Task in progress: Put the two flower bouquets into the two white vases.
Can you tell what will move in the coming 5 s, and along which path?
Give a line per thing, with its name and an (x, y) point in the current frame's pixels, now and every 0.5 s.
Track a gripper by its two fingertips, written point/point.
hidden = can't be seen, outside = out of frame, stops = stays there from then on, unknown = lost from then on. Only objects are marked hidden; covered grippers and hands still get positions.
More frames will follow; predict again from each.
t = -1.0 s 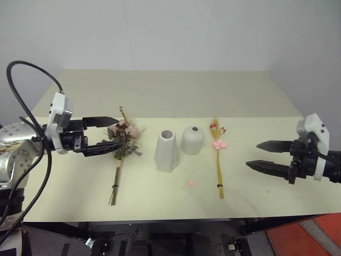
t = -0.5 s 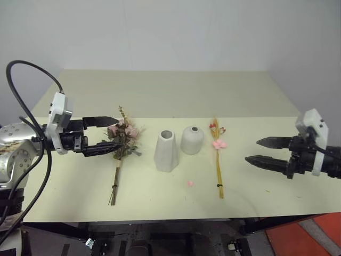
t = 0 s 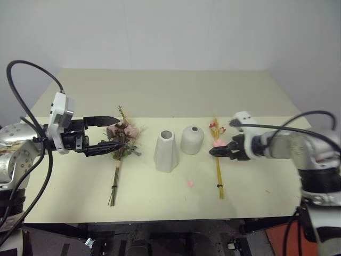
yellow wheat bouquet with small flowers: (218, 154) (220, 154) (239, 96) (203, 46) (200, 51) (200, 54) (199, 66) (198, 81) (200, 85) (200, 88) (203, 89)
pink rose bouquet: (120, 148) (120, 148) (120, 148) (120, 148) (120, 148) (120, 148) (120, 148) (120, 148) (120, 148) (120, 148) (103, 68)
left gripper: (120, 121)/(125, 144) (116, 125)/(121, 149) (118, 117)/(123, 141) (123, 114)/(127, 138) (122, 114)/(126, 138) (120, 114)/(125, 138) (119, 113)/(124, 137) (119, 112)/(124, 137) (118, 141)/(121, 156) (117, 177)/(118, 180) (112, 110)/(116, 113)
right gripper: (211, 150)/(209, 153) (216, 150)/(214, 153) (235, 106)/(232, 109) (201, 53)/(197, 53) (197, 68)/(193, 66) (198, 75)/(193, 74) (197, 86)/(192, 85) (196, 100)/(191, 99) (213, 111)/(203, 123) (225, 123)/(215, 147) (225, 126)/(214, 150)

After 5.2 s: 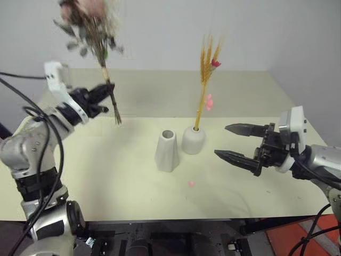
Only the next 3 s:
pink rose bouquet: (96, 35) (133, 30) (163, 44) (174, 56) (173, 79) (173, 97) (173, 93)
left gripper: (111, 84)/(115, 86) (146, 76)/(149, 78) (169, 94)/(171, 96) (172, 105)/(175, 108) (158, 115)/(162, 125) (139, 125)/(144, 142) (108, 132)/(111, 156)
right gripper: (224, 127)/(214, 151) (225, 127)/(213, 150) (226, 128)/(213, 151) (227, 129)/(214, 152) (227, 129)/(214, 152) (229, 132)/(216, 154) (239, 140)/(228, 161)

